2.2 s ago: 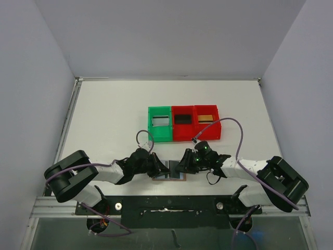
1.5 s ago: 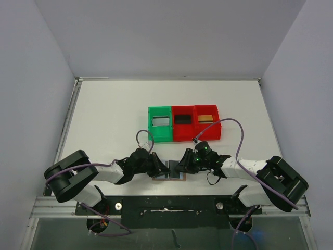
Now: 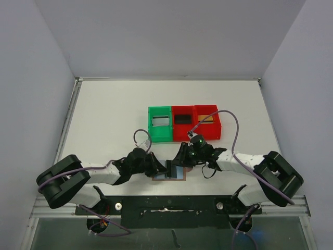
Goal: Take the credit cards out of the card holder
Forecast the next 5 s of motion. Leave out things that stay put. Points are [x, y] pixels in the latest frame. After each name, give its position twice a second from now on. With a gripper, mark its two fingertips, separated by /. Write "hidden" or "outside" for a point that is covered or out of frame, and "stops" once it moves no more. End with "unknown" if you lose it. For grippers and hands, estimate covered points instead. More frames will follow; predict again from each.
black credit card: [172, 169] [171, 169] [166, 167] [158, 163] [155, 163] [161, 158] [167, 154] [168, 153] [169, 152] [179, 142] [190, 131]
robot's left gripper: [168, 171]/[168, 171] [170, 172]/[171, 171] [166, 170]/[166, 170] [157, 165]/[157, 165] [155, 165]/[155, 165] [161, 162]/[161, 162] [167, 157]/[167, 157] [167, 156]/[167, 156] [168, 155]/[168, 155] [166, 156]/[167, 155] [140, 143]/[150, 141]
robot's right gripper: [172, 163]/[175, 164] [172, 166]/[175, 167] [173, 166]/[176, 167] [164, 160]/[166, 161] [170, 168]/[172, 169] [176, 145]/[187, 148] [175, 147]/[182, 148] [172, 149]/[173, 149] [170, 151]/[171, 151] [173, 152]/[173, 152] [188, 132]/[188, 132]

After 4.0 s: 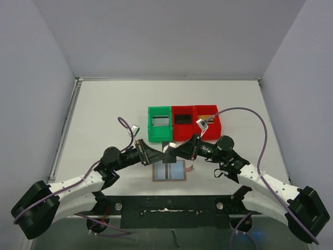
black credit card: [169, 152] [180, 141] [190, 130] [195, 117] [182, 120] stops
robot's left gripper: [168, 155]/[168, 155] [165, 155]/[167, 154] [135, 142]/[146, 139] [101, 137]/[114, 131] [101, 137]/[115, 132] [103, 137]/[116, 132] [104, 136]/[117, 132] [104, 136]/[117, 132] [104, 137]/[118, 132] [106, 137]/[119, 133] [108, 136]/[121, 133]
robot's right gripper: [170, 152]/[170, 152] [175, 150]/[175, 150] [190, 131]/[190, 131] [194, 117]/[194, 117] [183, 120]/[183, 120] [185, 118]/[185, 118] [185, 115]/[185, 115] [184, 116]/[185, 115] [185, 120]/[186, 116] [184, 122]/[186, 116] [188, 105]/[202, 96]

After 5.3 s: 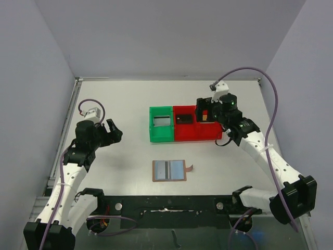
robot's left gripper: [108, 136]/[122, 132] [111, 136]/[124, 133] [111, 136]/[124, 133] [112, 137]/[124, 134] [138, 149]/[144, 148] [154, 168]/[160, 168] [153, 172]/[157, 172] [155, 172]/[158, 172] [156, 173]/[157, 173] stops
robot's right gripper: [194, 111]/[212, 109] [173, 155]/[186, 158] [164, 163]/[172, 165] [164, 168]/[168, 169] [167, 169]/[167, 169] [168, 170]/[168, 170] [167, 170]/[168, 170] [166, 169]/[168, 170] [165, 170]/[166, 170] [166, 170]/[166, 170] [168, 170]/[168, 170]

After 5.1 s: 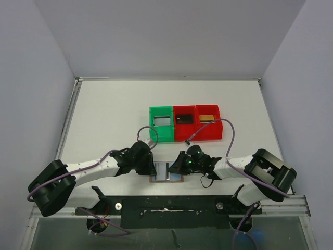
silver credit card with black stripe: [164, 171] [164, 171] [164, 171] [164, 171] [164, 171] [164, 171] [166, 172] [166, 172] [167, 172] [173, 169] [177, 167]
robot's left gripper: [155, 173]/[156, 173] [155, 168]/[159, 168] [161, 173]/[164, 173] [159, 173]/[161, 173] [159, 173]/[160, 173] [160, 173]/[160, 173] [160, 173]/[161, 173] [162, 173]/[162, 173] [162, 174]/[162, 174] [161, 173]/[161, 173] [157, 167]/[165, 167]
robot's right gripper: [168, 170]/[168, 170] [168, 170]/[168, 170] [168, 171]/[168, 171] [169, 170]/[169, 170] [168, 169]/[170, 170] [167, 170]/[167, 171] [170, 170]/[170, 171] [167, 170]/[168, 171] [170, 170]/[170, 170] [175, 167]/[175, 167] [180, 165]/[180, 165]

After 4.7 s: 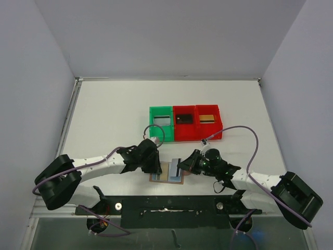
silver credit card with black stripe: [176, 168] [177, 166] [178, 162] [173, 145] hidden hidden hidden hidden hidden hidden [161, 120]
robot's left gripper: [160, 172]/[162, 172] [154, 165]/[164, 165] [132, 147]/[145, 145] [108, 139]/[123, 135] [104, 137]/[119, 133] stops
robot's right gripper: [178, 166]/[178, 166] [180, 164]/[180, 164] [180, 163]/[180, 163] [174, 146]/[174, 146] [165, 121]/[165, 121] [160, 122]/[160, 122] [160, 116]/[160, 116] [160, 120]/[161, 116] [158, 119]/[159, 113] [163, 109]/[177, 101] [164, 163]/[177, 164]

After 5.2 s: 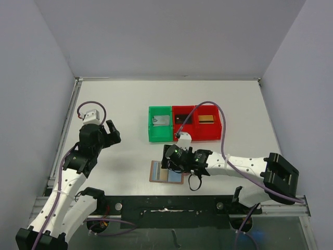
robot's left gripper: [103, 137]/[118, 132] [103, 137]/[118, 132] [104, 137]/[119, 133] [104, 137]/[119, 133] [105, 138]/[120, 133] [123, 148]/[134, 142] [140, 162]/[148, 158] [148, 170]/[155, 167] [152, 170]/[158, 168] [156, 169]/[160, 167] [152, 162]/[157, 160]
robot's right gripper: [163, 162]/[176, 164] [160, 165]/[169, 166] [163, 167]/[166, 168] [165, 168]/[166, 168] [166, 168]/[166, 168] [165, 168]/[166, 168] [165, 168]/[166, 168] [166, 168]/[167, 168] [168, 169]/[168, 169] [167, 168]/[168, 169] [162, 166]/[167, 168]

